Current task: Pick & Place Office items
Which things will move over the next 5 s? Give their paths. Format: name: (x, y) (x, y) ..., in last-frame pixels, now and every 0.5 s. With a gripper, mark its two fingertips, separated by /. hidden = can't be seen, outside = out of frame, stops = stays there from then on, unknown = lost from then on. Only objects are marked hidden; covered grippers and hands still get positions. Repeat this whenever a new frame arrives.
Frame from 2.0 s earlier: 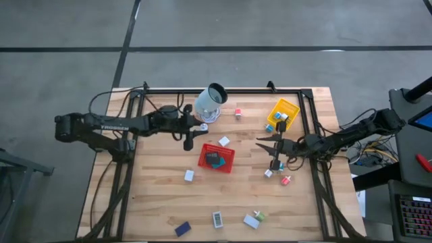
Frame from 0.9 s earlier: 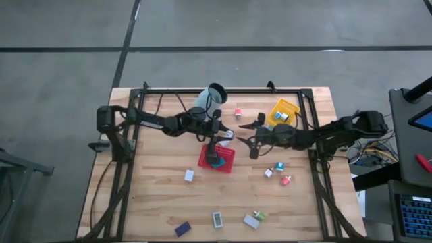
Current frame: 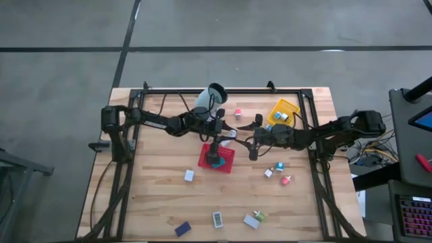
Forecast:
robot's left gripper: (237, 133)/(236, 138) (237, 134)/(236, 140) (237, 134)/(236, 140) (238, 134)/(237, 139) (238, 133)/(237, 139) (238, 133)/(237, 139) (239, 135)/(238, 140) (239, 135)/(238, 141) (239, 135)/(238, 141) (238, 136)/(236, 142) (235, 135)/(232, 148)

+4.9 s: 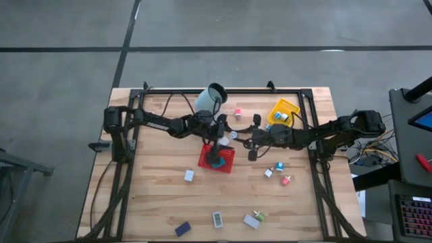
pale bottle with white cap: (234, 135) (237, 129) (240, 123) (247, 117) (259, 112) (269, 109) (273, 108) hidden hidden hidden hidden
robot's left gripper: (237, 135)/(234, 149) (229, 131)/(227, 144) (229, 127)/(228, 141) (229, 126)/(228, 140) (229, 124)/(228, 138) (218, 120)/(219, 135) (211, 121)/(212, 136) stops
robot's right gripper: (234, 137)/(235, 132) (234, 137)/(235, 132) (237, 127)/(239, 123) (246, 118)/(249, 114) (258, 113)/(262, 111) (267, 109)/(271, 108) (274, 108)/(278, 107) (277, 109)/(281, 108) (277, 112)/(281, 111) (277, 116)/(281, 115) (276, 118)/(280, 116)

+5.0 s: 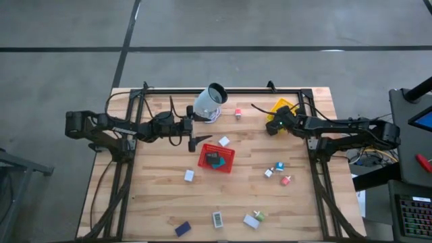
robot's right gripper: (276, 118)/(280, 116) (276, 118)/(280, 116) (276, 117)/(282, 115) (275, 114)/(281, 111) (266, 125)/(271, 120) (267, 135)/(271, 130) (268, 137)/(272, 131) (267, 132)/(270, 126) (268, 130)/(272, 124) (267, 132)/(271, 126) (267, 134)/(269, 129)

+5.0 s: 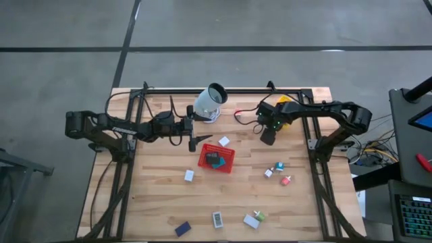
teal bottle with white cap: hidden hidden hidden (237, 126) (234, 124) (238, 124) (240, 121) (244, 113) (256, 107) (269, 104) (276, 105)
robot's right gripper: (267, 134)/(269, 129) (265, 138)/(266, 134) (255, 137)/(256, 133) (236, 129)/(237, 125) (232, 127)/(234, 123) (236, 128)/(237, 123) (238, 126)/(239, 122) (242, 117)/(244, 113) (252, 107)/(256, 105) (266, 105)/(270, 104) (273, 106)/(278, 106)

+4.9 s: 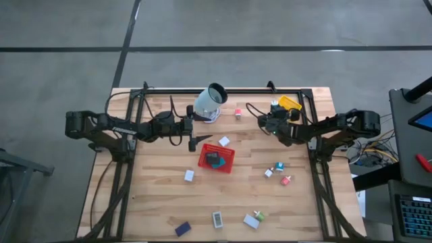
robot's right gripper: (272, 106)/(276, 105) (276, 108)/(280, 107) (279, 107)/(283, 107) (280, 109)/(285, 108) (280, 112)/(284, 110) (281, 115)/(285, 113) (280, 119)/(284, 117) stops

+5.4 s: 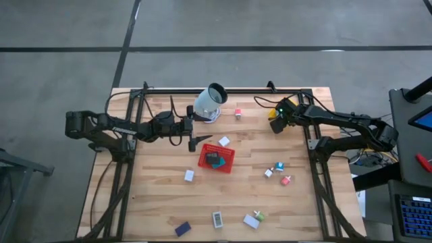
robot's left gripper: (211, 121)/(213, 136) (211, 121)/(213, 136) (211, 121)/(213, 136) (211, 121)/(212, 136) (211, 121)/(212, 136) (211, 121)/(212, 136) (212, 124)/(212, 139) (212, 125)/(212, 141) (215, 136)/(211, 152) (212, 161)/(206, 175) (203, 166)/(199, 180)
robot's right gripper: (280, 120)/(286, 116) (278, 113)/(285, 109) (275, 109)/(282, 106) (267, 105)/(273, 101) (264, 111)/(269, 106) (261, 116)/(266, 110) (257, 127)/(259, 120) (257, 131)/(258, 123) stops

